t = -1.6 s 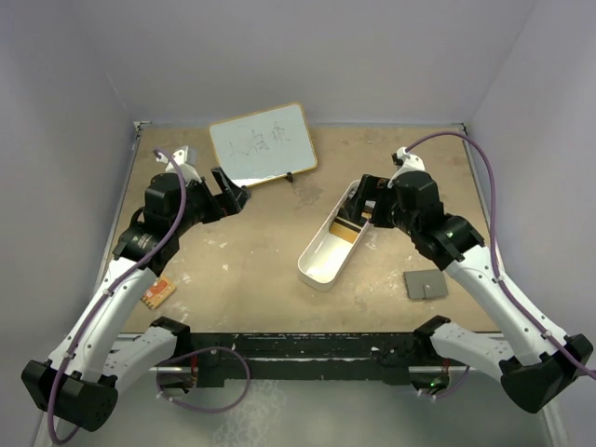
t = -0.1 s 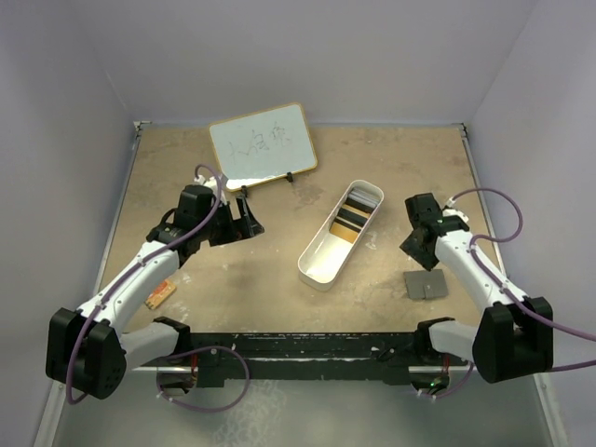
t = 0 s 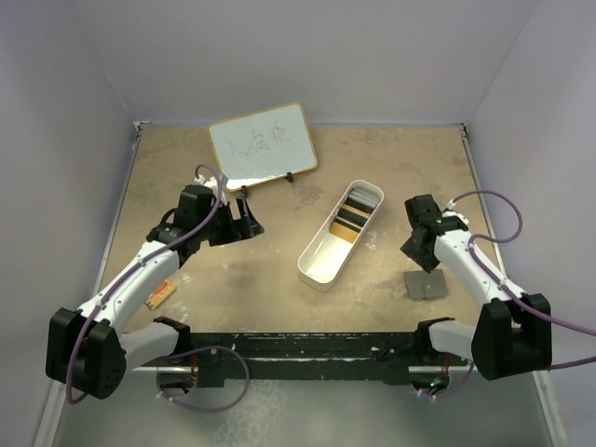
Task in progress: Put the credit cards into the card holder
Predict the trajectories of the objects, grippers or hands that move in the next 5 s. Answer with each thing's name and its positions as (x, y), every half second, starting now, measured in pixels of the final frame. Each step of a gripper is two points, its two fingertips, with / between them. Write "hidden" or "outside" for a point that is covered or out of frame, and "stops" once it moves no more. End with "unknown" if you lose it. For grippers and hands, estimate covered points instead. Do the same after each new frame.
grey card holder with blue sleeves: (426, 284) (415, 283) (405, 282) (381, 290) (353, 303) (326, 315) (322, 304) (319, 295) stops
white oblong tray with cards: (341, 234) (341, 234) (341, 234) (341, 233) (340, 231) (339, 229) (336, 226) stops
robot's left gripper: (237, 235)/(263, 230) (236, 236)/(261, 231) (235, 236)/(260, 232) (234, 235)/(259, 230) (246, 249)/(264, 243) (256, 259)/(269, 253) (259, 264)/(269, 258) (265, 271)/(274, 266) (279, 274)/(287, 268) (280, 278)/(288, 272) (279, 280)/(288, 273)
robot's right gripper: (412, 256)/(425, 266) (409, 270)/(422, 280) (397, 270)/(409, 278) (366, 280)/(379, 284) (338, 297)/(349, 298) (312, 314)/(323, 312) (299, 313)/(309, 310) (309, 294)/(318, 291) (315, 288)/(326, 284) (321, 292)/(331, 286) (318, 284)/(328, 278)

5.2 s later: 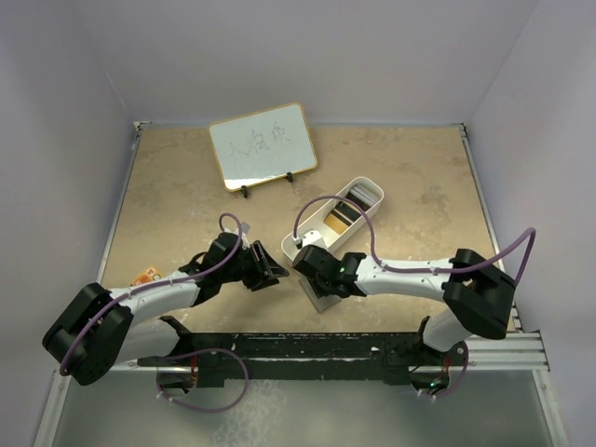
grey card holder with blue sleeves: (320, 291) (315, 293) (309, 295) (302, 294) (300, 296) (299, 296) (299, 296) (300, 298) (302, 299) (298, 299) (288, 295)
robot's right gripper: (319, 285)/(327, 279) (322, 283)/(322, 283) (314, 285)/(314, 285) (302, 283)/(302, 283) (311, 290)/(311, 290) (310, 298)/(324, 296) (307, 298)/(317, 296) (314, 300)/(316, 300) (316, 295)/(316, 295) (316, 296)/(316, 296) (299, 293)/(299, 293)

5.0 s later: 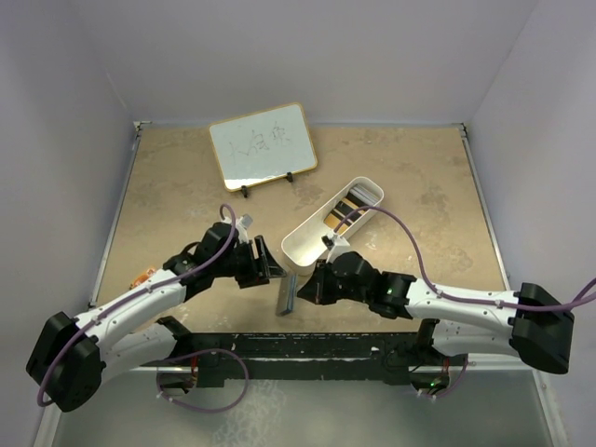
robot's left gripper: (270, 280)/(285, 274) (270, 285)/(285, 279) (272, 287)/(283, 283) (273, 288)/(283, 284) (279, 286)/(281, 285) stops
robot's right gripper: (299, 293)/(299, 293) (293, 290)/(294, 290) (308, 297)/(308, 297) (327, 306)/(327, 306) (330, 305)/(330, 305) (317, 291)/(328, 291) (283, 288)/(297, 286) (278, 296)/(290, 294) (284, 300)/(293, 298) stops

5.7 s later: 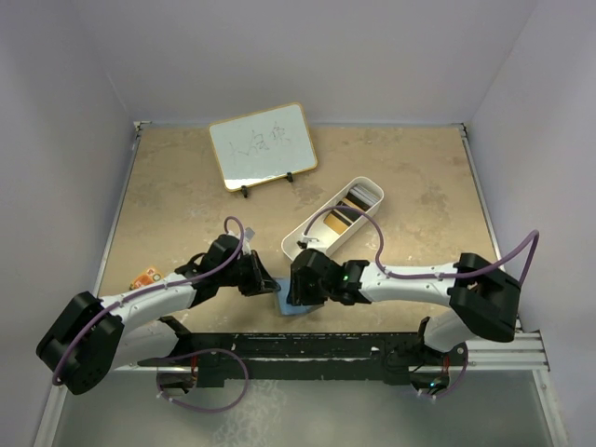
robot's right gripper: (289, 299)/(299, 298) (300, 298)/(310, 297) (312, 297)/(320, 296) (323, 304)/(328, 304) (321, 303)/(327, 302) (303, 283)/(309, 281) (296, 298)/(306, 296) (299, 302)/(308, 301) (297, 303)/(305, 302) (307, 307)/(315, 304) (297, 267)/(306, 262)

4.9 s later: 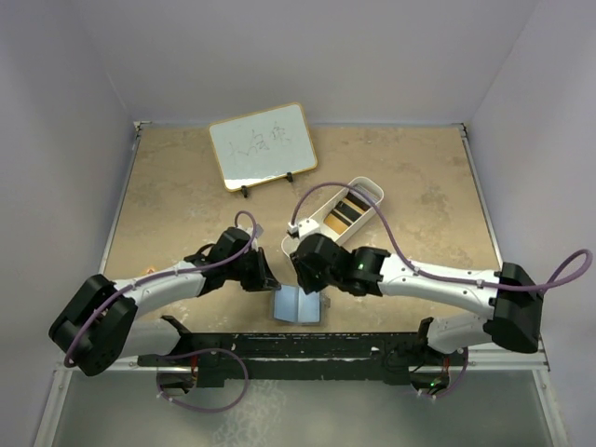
robot's right gripper: (300, 280)/(308, 275) (318, 205)/(331, 198) (334, 211)/(357, 194) (333, 220)/(356, 201) (339, 217)/(359, 201) (350, 209)/(354, 206) (352, 205)/(359, 200) (345, 205)/(370, 188) (343, 211)/(367, 193) (356, 200)/(362, 197) (360, 200)/(360, 199)

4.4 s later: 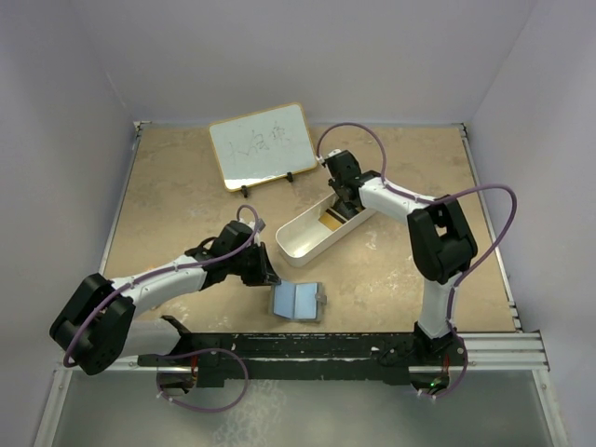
robot's right gripper: (355, 200)/(362, 195) (360, 199)/(360, 199) (341, 202)/(348, 199) (320, 229)/(323, 227) (336, 217)/(338, 216) (341, 214)/(344, 212) (339, 217)/(345, 213) (336, 209)/(360, 191) (343, 213)/(363, 195) (354, 200)/(358, 196) (356, 196)/(357, 195)

